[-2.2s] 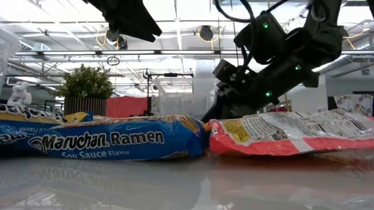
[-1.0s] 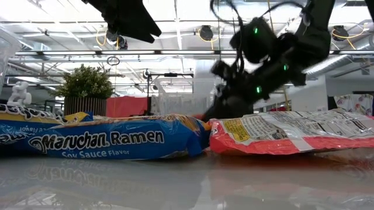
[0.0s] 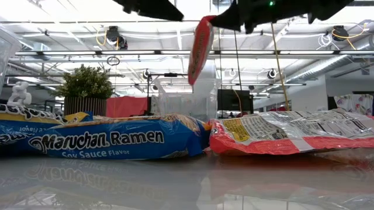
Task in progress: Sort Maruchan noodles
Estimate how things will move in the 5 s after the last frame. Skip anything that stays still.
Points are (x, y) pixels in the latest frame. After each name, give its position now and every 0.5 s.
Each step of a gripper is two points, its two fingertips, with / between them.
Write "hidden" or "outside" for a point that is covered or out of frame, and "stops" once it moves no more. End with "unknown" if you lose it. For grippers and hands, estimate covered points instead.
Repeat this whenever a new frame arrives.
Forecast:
pink ramen packet: (200, 50) (208, 43) (212, 37) (206, 41) (201, 42) (198, 38) (196, 33) (195, 38) (197, 40) stops
robot's left gripper: (179, 17)/(184, 18) (196, 27)/(209, 33) (201, 40)/(216, 45) (197, 37)/(212, 42) (193, 27)/(205, 33) (193, 26)/(200, 31) (191, 15)/(195, 20) (192, 27)/(193, 31) (191, 31)/(192, 35) (194, 27)/(195, 31) (191, 20)/(195, 26)
robot's right gripper: (210, 22)/(210, 22) (222, 11)/(222, 11) (221, 8)/(221, 8) (214, 10)/(214, 10) (214, 15)/(214, 15) (219, 18)/(220, 18) (232, 18)/(232, 20) (225, 25)/(220, 25) (217, 37)/(210, 34) (201, 39)/(199, 34) (201, 37)/(200, 34)

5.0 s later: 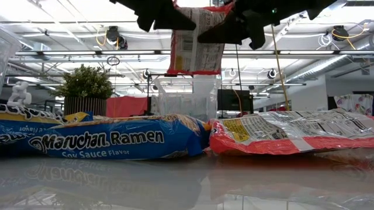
pink ramen packet: (198, 40) (196, 42) (187, 35) (181, 54) (184, 75) (187, 92) (188, 108) (186, 117) stops
robot's left gripper: (191, 20)/(195, 26) outside/(163, 4) (151, 21)/(160, 23) (147, 28)/(155, 32) (145, 32)/(153, 35) (145, 32)/(153, 35) (145, 31)/(153, 34) (145, 27)/(152, 30) (150, 25)/(156, 24) (154, 17)/(159, 11) (156, 19)/(161, 14)
robot's right gripper: (201, 37)/(200, 34) (198, 44)/(198, 39) (189, 26)/(191, 23) (181, 56)/(182, 52) (183, 74)/(184, 70) (189, 82)/(189, 77) (192, 67)/(193, 65) (231, 40)/(229, 45) (290, 22)/(281, 32) (293, 55)/(281, 67) (295, 119)/(280, 121)

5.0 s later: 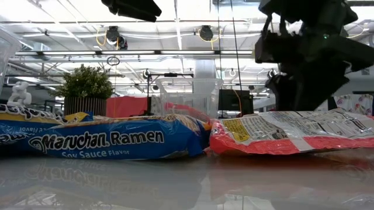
robot's left gripper: (156, 19)/(161, 14) (157, 18)/(160, 15) (160, 12)/(165, 7) (162, 15)/(169, 10) (162, 15)/(169, 9) (162, 15)/(169, 8) (163, 15)/(170, 8) (163, 15)/(170, 8) (173, 2)/outside (190, 8)/(198, 0) (197, 15)/(205, 9)
robot's right gripper: (295, 119)/(280, 121) (288, 123)/(279, 124) (266, 111)/(266, 111) (229, 24)/(229, 24) (288, 82)/(284, 84) (333, 103)/(305, 104) (315, 119)/(298, 115) (292, 104)/(291, 104) (247, 26)/(246, 26) (238, 28)/(238, 28) (237, 28)/(237, 28)

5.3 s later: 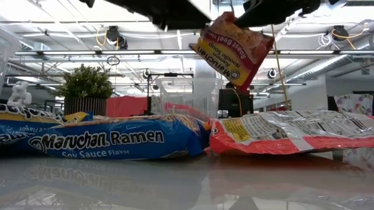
red and yellow roast beef ramen packet: (233, 50) (236, 51) (237, 52) (238, 52) (231, 55) (228, 54) (226, 51) (166, 24) (114, 1) hidden hidden
robot's left gripper: (204, 27)/(210, 22) (206, 37)/(211, 34) (206, 39)/(213, 33) (217, 46)/(223, 45) (220, 50)/(226, 53) (222, 47)/(225, 49) (220, 46)/(222, 48) (179, 20)/(180, 14) outside outside outside
robot's right gripper: (236, 22)/(236, 22) (236, 22)/(236, 22) (236, 22)/(236, 22) (235, 22)/(235, 22) (230, 25)/(230, 25) (228, 23)/(228, 23) (232, 13)/(230, 15) (258, 3)/(254, 6) (266, 16)/(262, 18) (263, 28)/(258, 29) (262, 31)/(258, 32)

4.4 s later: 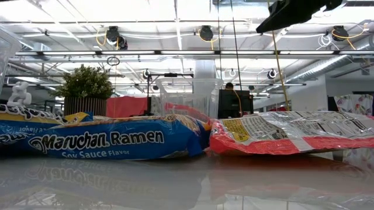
pink ramen packet: (293, 133) (293, 133) (293, 133) (293, 133) (293, 133) (293, 133) (293, 133) (293, 133) (289, 133) (262, 94) (252, 54)
robot's left gripper: outside outside outside outside outside outside outside (165, 30)/(168, 14) (167, 34)/(171, 18) (182, 5)/outside outside
robot's right gripper: (264, 26)/(259, 28) (263, 31)/(258, 32) (263, 31)/(258, 32) (263, 31)/(258, 32) (259, 25)/(254, 27) (266, 29)/(259, 32) (302, 81)/(287, 83) (316, 127)/(286, 125) (279, 132)/(273, 131) (255, 66)/(255, 65) (254, 9)/(254, 9)

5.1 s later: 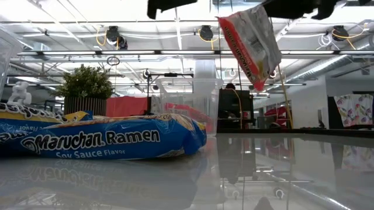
pink ramen packet: (251, 46) (251, 54) (244, 55) (237, 56) (235, 55) (235, 52) (234, 44) (229, 37) (208, 45) (189, 76) (189, 89)
robot's left gripper: outside (214, 15)/(225, 5) (216, 26)/(230, 9) (214, 40)/(229, 23) (209, 49)/(224, 38) (211, 47)/(220, 42) (215, 34)/(220, 32) (213, 23)/(217, 22) (194, 37)/(198, 40) (179, 64)/(181, 69) (175, 67)/(179, 74)
robot's right gripper: (253, 10)/(253, 10) (252, 18)/(252, 18) (247, 18)/(247, 18) (238, 25)/(238, 25) (237, 20)/(237, 20) (236, 19)/(236, 19) (235, 11)/(235, 10) (250, 3)/(250, 5) (266, 11)/(265, 12) (266, 12)/(266, 12) (265, 8)/(265, 9)

